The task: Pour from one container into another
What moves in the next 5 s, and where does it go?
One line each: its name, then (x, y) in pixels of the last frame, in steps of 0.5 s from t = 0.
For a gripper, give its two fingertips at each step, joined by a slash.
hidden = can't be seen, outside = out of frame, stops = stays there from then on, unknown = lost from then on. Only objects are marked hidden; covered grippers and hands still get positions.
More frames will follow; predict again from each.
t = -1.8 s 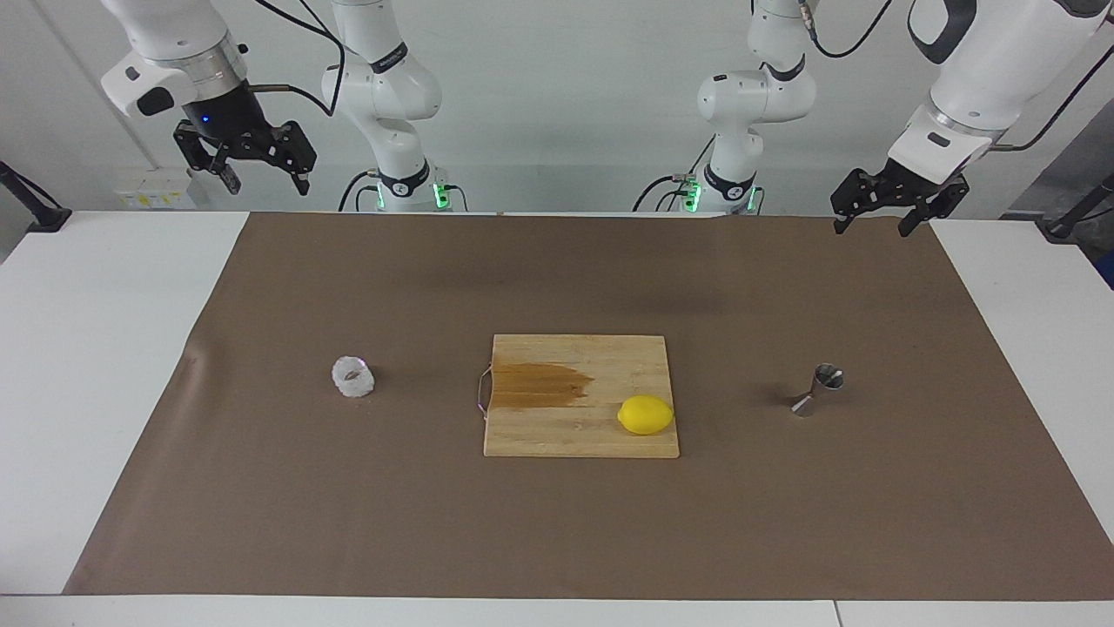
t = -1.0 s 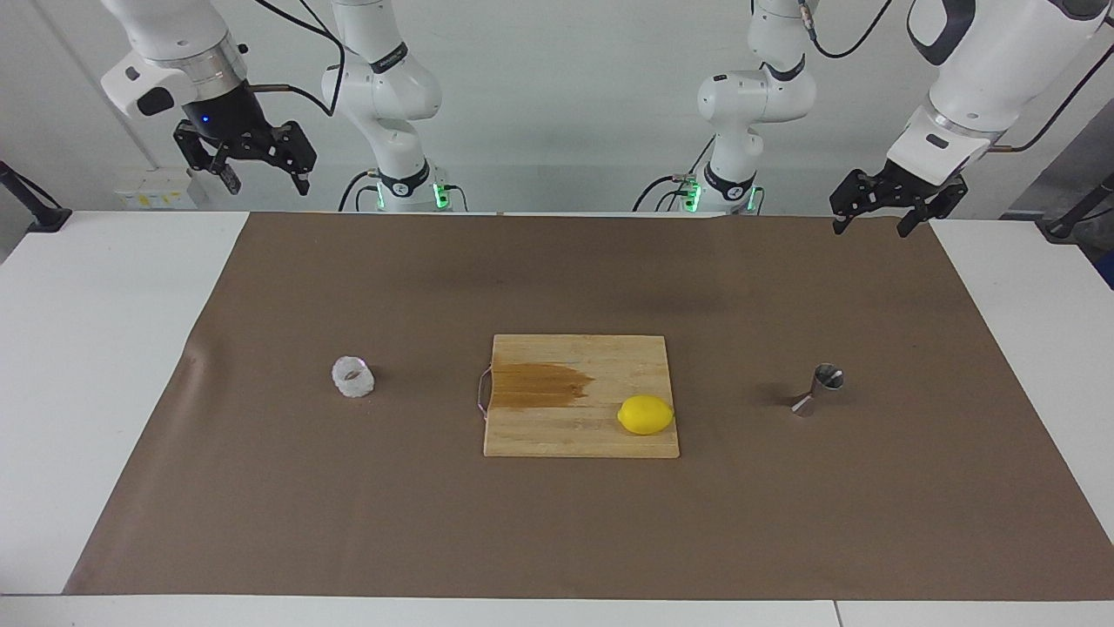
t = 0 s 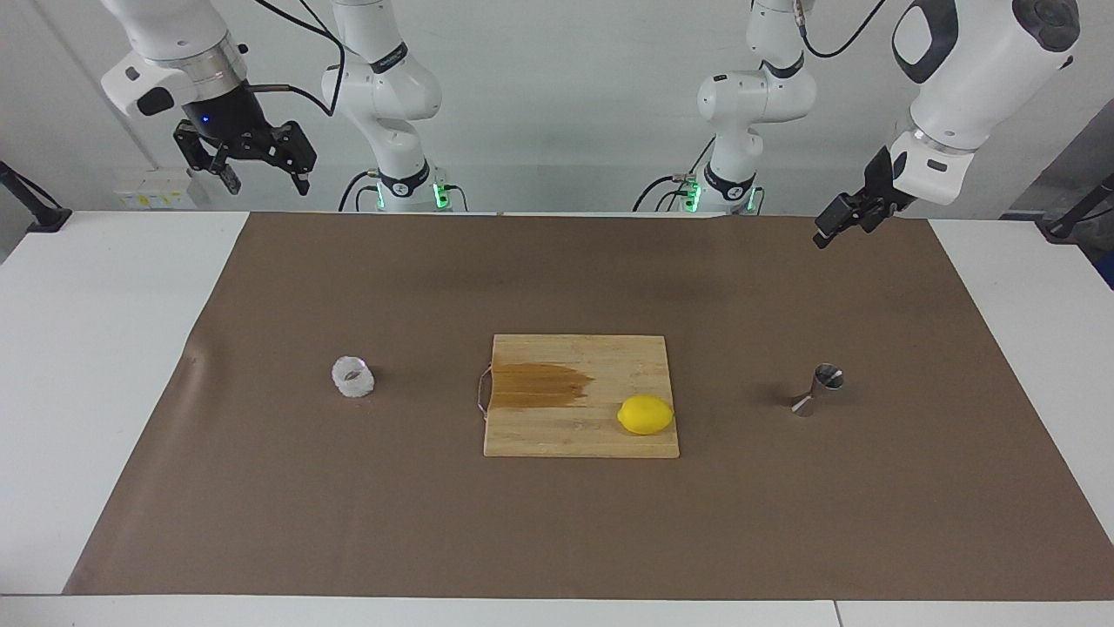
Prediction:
robot's left gripper: (817, 248)/(852, 227) (831, 258)/(841, 229) (833, 276)/(825, 242) (839, 299)/(810, 261) (863, 323)/(817, 290) (871, 349)/(819, 322) (865, 363)/(813, 341) (866, 374)/(814, 358) (856, 377)/(804, 361) (855, 383)/(803, 368) (854, 384)/(804, 371)

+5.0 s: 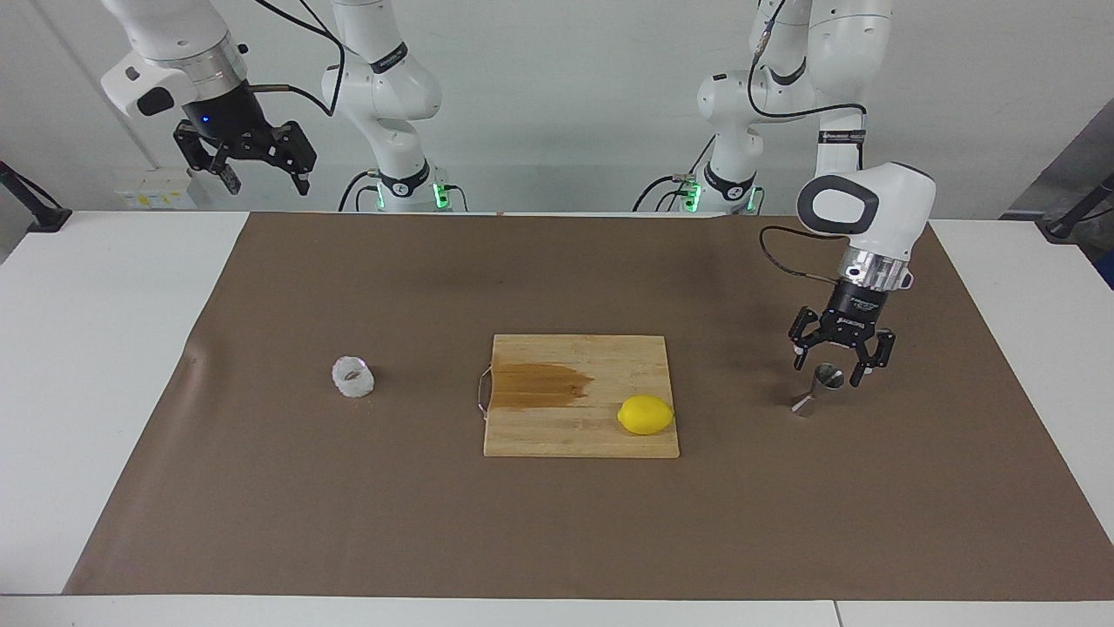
metal jigger: (818, 390) (818, 390) (818, 390) (818, 390) (818, 390) (817, 392) (814, 396) (737, 387) (636, 357) (588, 339) (565, 343)
robot's left gripper: (855, 384)/(804, 370) (856, 385)/(810, 374) (851, 386)/(807, 376) (846, 387)/(810, 379) (842, 387)/(813, 381) (842, 389)/(814, 382) (842, 394)/(812, 385) (769, 389)/(740, 374) (648, 354)/(624, 335) (592, 330)/(573, 309) (575, 344)/(558, 323)

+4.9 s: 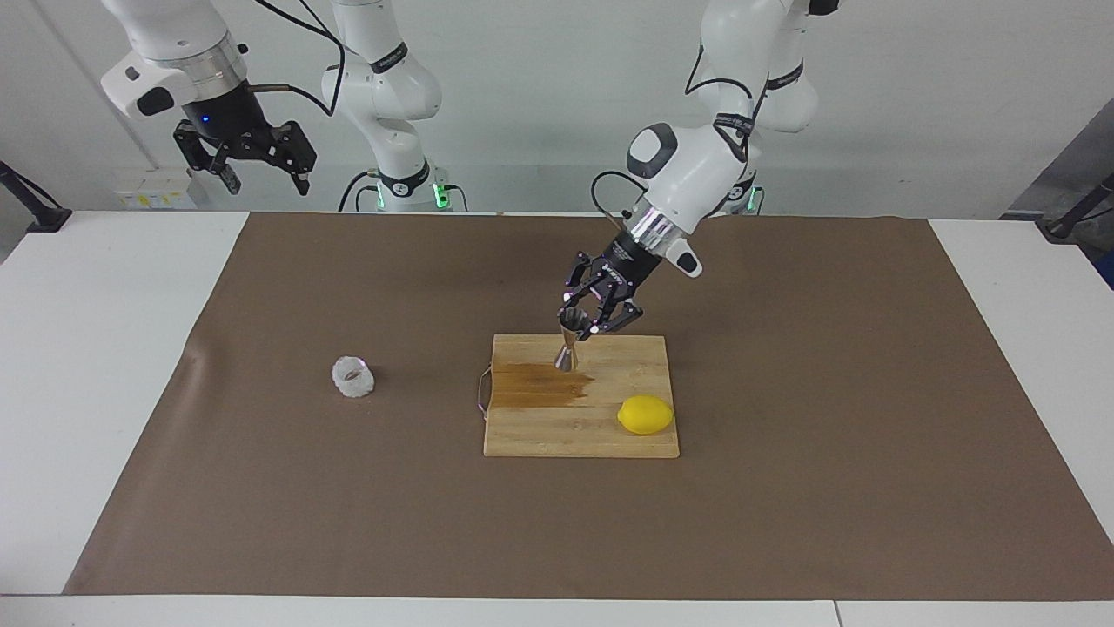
metal jigger: (567, 341) (557, 350) (549, 357) stops
robot's left gripper: (581, 339)/(564, 318) (561, 353)/(545, 332) (553, 354)/(539, 334) (551, 357)/(538, 337) (555, 360)/(536, 333) (561, 359)/(535, 323) (586, 350)/(558, 311) (612, 346)/(594, 306) (646, 338)/(641, 300) (708, 319)/(724, 289) (758, 307)/(799, 292)
robot's right gripper: (238, 189)/(302, 190) (238, 189)/(302, 190) (238, 189)/(302, 190) (238, 189)/(302, 190) (238, 189)/(302, 190) (238, 189)/(302, 190) (239, 188)/(303, 189) (239, 185)/(303, 186) (208, 194)/(275, 186) (179, 237)/(242, 213) (212, 291)/(262, 255)

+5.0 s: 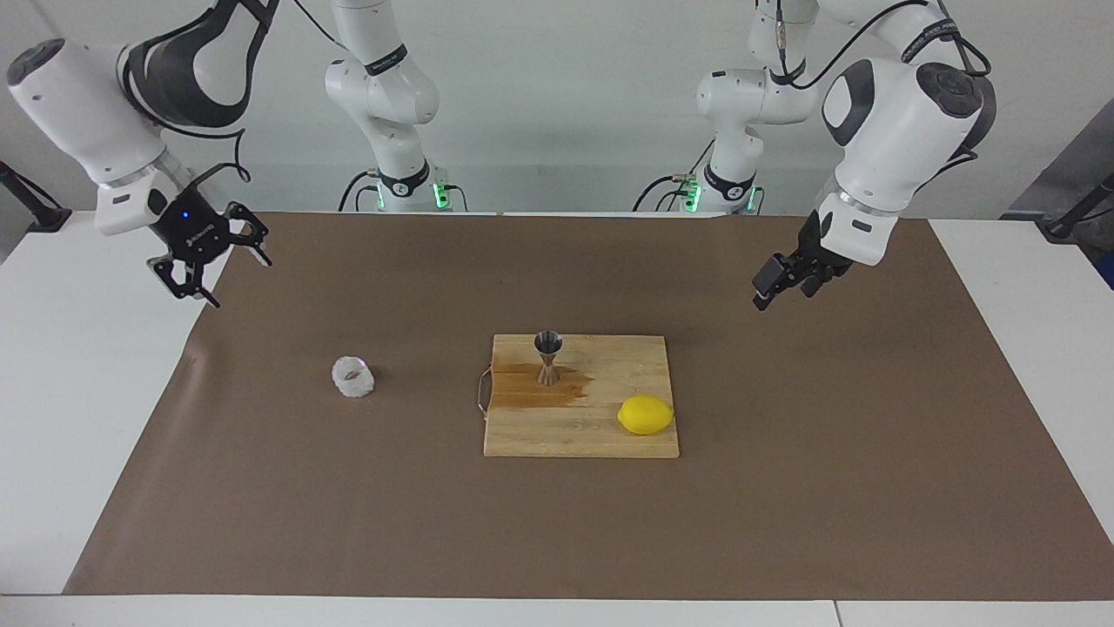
small clear cup: (353, 376) (353, 376) (353, 376) (353, 376) (353, 376) (353, 376) (353, 376) (355, 377) (366, 381) (390, 382) (458, 367)
robot's left gripper: (761, 306)/(804, 292) (788, 293)/(843, 292) (827, 271)/(885, 271) (845, 233)/(906, 236) (843, 233)/(903, 235) (850, 233)/(909, 234) stops
robot's right gripper: (216, 298)/(265, 261) (255, 356)/(290, 313) (269, 384)/(300, 342) (288, 403)/(316, 361) (313, 401)/(336, 358) (347, 405)/(365, 362) (351, 404)/(369, 362) (356, 400)/(366, 377) (370, 402)/(379, 378) (429, 399)/(438, 373) (472, 386)/(479, 361)

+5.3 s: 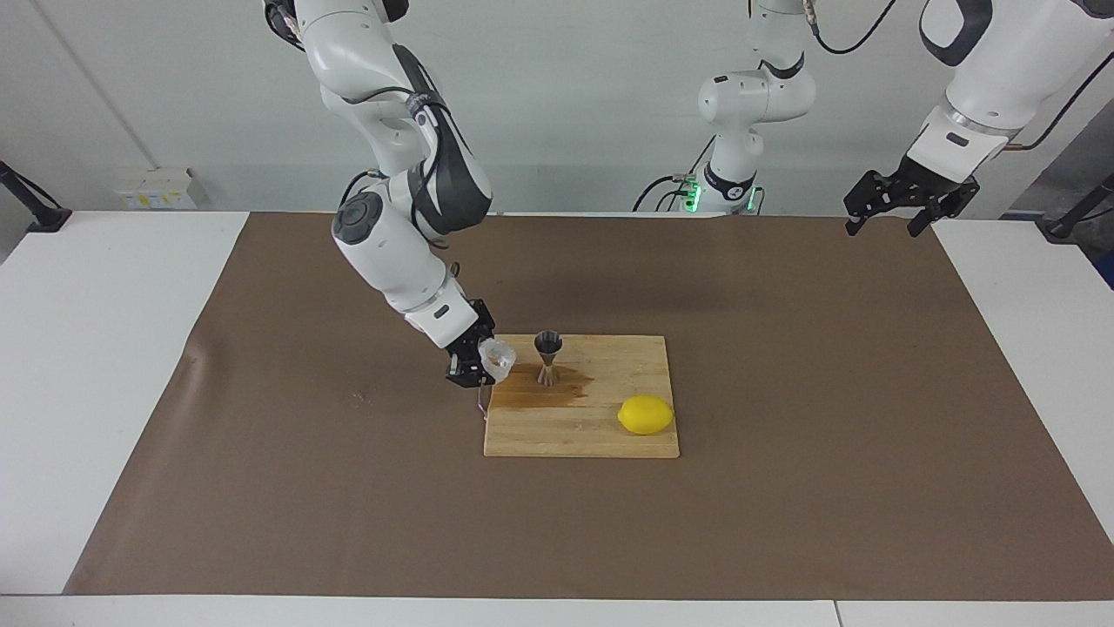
small clear cup: (494, 359) (503, 356) (514, 350) (520, 348) (519, 345) (520, 341) stops
robot's right gripper: (490, 383)/(495, 358) (492, 381)/(496, 357) (506, 374)/(510, 351) (509, 372)/(510, 351) (514, 367)/(512, 347) (516, 360)/(512, 342) (518, 357)/(514, 339) stops

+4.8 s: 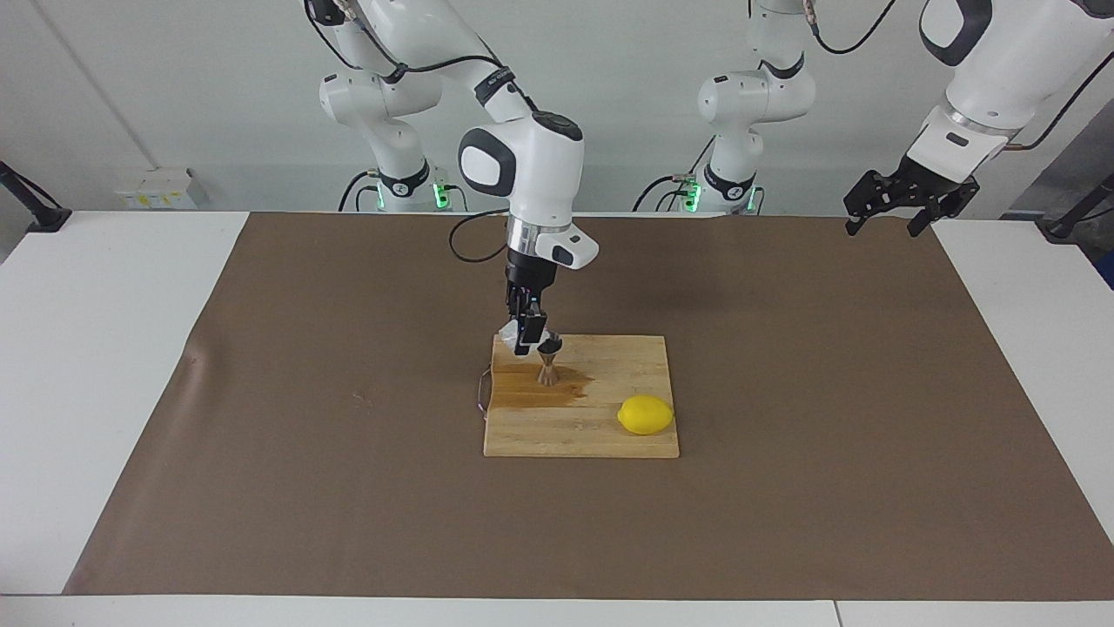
small clear cup: (524, 334) (526, 334) (524, 334) (524, 336) (526, 330) (525, 322) (505, 319) (474, 324) (443, 335) (399, 366) (363, 391)
robot's right gripper: (523, 354)/(516, 337) (522, 354)/(515, 338) (521, 355)/(515, 338) (522, 356)/(517, 339) (520, 354)/(517, 337) (517, 341)/(519, 323) (497, 338)/(505, 317) (471, 347)/(484, 324) (435, 359)/(450, 335) (390, 392)/(406, 368) (354, 414)/(370, 391)

